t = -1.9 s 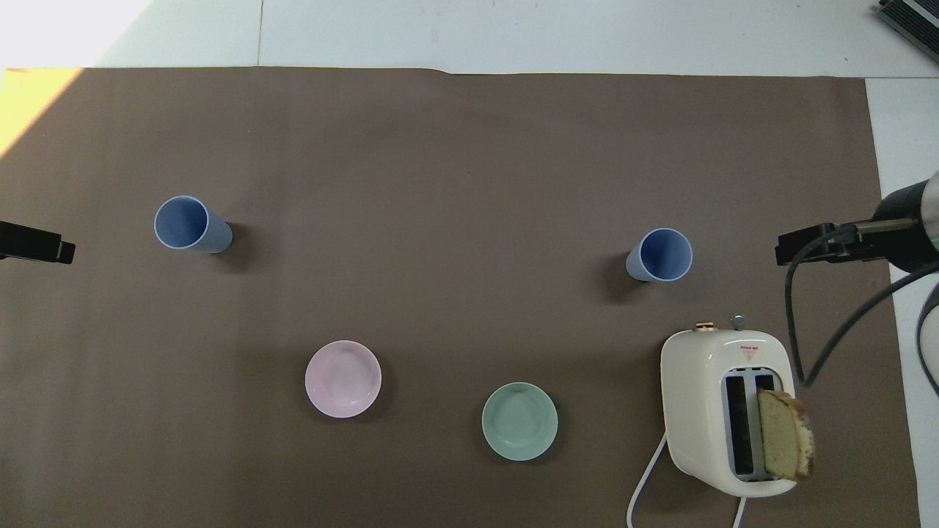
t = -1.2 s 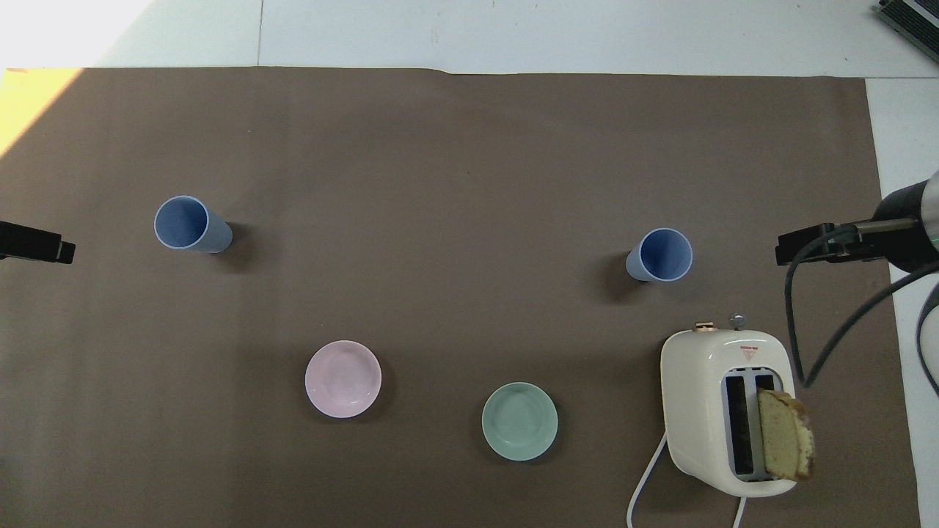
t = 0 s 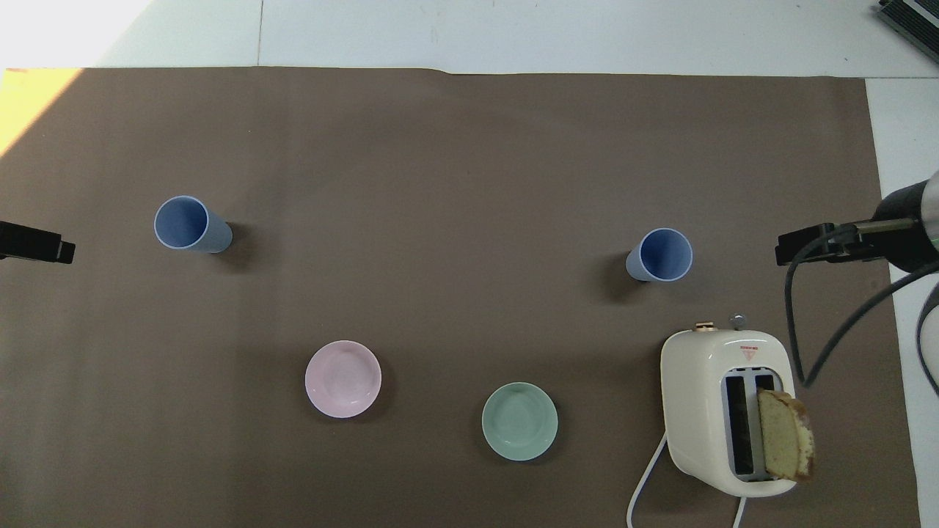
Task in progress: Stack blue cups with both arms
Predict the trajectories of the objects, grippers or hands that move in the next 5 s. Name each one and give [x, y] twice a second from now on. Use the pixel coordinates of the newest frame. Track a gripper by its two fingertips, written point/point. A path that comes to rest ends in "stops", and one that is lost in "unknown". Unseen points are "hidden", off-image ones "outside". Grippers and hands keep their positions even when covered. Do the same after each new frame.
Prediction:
blue cup: [191, 224] [191, 224] [191, 224] [191, 224] [191, 224] [191, 224] [191, 224] [191, 224] [194, 224] [210, 217] [264, 210]
robot's left gripper: [62, 252]/outside [62, 251]/outside [61, 248]/outside [60, 230]/outside [96, 208]/[22, 200] [128, 203]/[61, 196] [154, 202]/[93, 197] [175, 208]/[121, 205] [178, 225]/[152, 224] [172, 216]/[170, 215] [244, 209]/[242, 209]

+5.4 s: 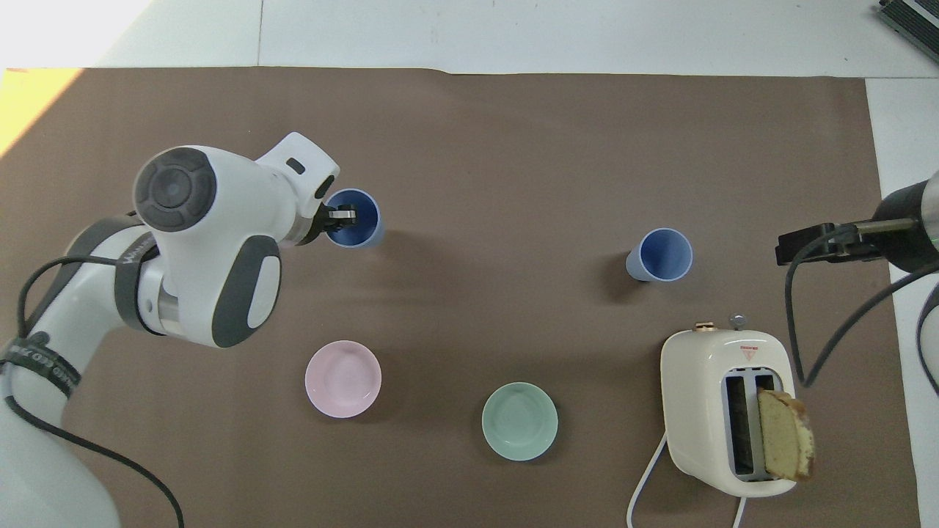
blue cup: [354, 219] [430, 254] [447, 266] [446, 267] [446, 267] [446, 267] [446, 267] [446, 267] [446, 267] hidden hidden
blue cup: [660, 255] [660, 255] [660, 255] [660, 255] [660, 255] [660, 255] [660, 255] [658, 252] [651, 244] [558, 246] [453, 259]
robot's left gripper: [332, 221]/[330, 221] [419, 259]/[417, 259] [430, 260]/[404, 263] [376, 234]/[317, 240] [218, 229]/[147, 227] [90, 225]/[10, 218] [82, 232]/[2, 226] [86, 252]/[8, 245] stops
robot's right gripper: [861, 251]/[782, 255] [861, 251]/[782, 255] [861, 251]/[782, 255] [862, 254]/[783, 258] [832, 254]/[759, 256] [746, 235]/[689, 237] [709, 245]/[657, 249] [689, 253]/[665, 254] [669, 247]/[667, 247] [574, 251]/[571, 250] [485, 265]/[482, 264]

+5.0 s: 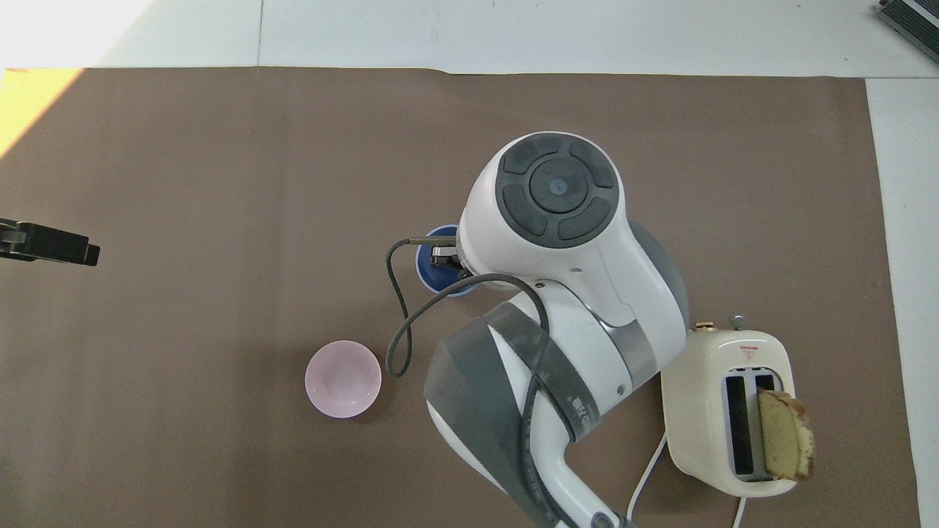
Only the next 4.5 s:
robot's right gripper: [483, 266]/[480, 265] [471, 256]/[468, 256] [475, 258]/[472, 258] [483, 262]/[458, 259] [542, 245]/[479, 237] [713, 225]/[633, 220] [863, 227]/[768, 231] [880, 228]/[795, 235] [884, 227]/[798, 234] [869, 231]/[789, 234]

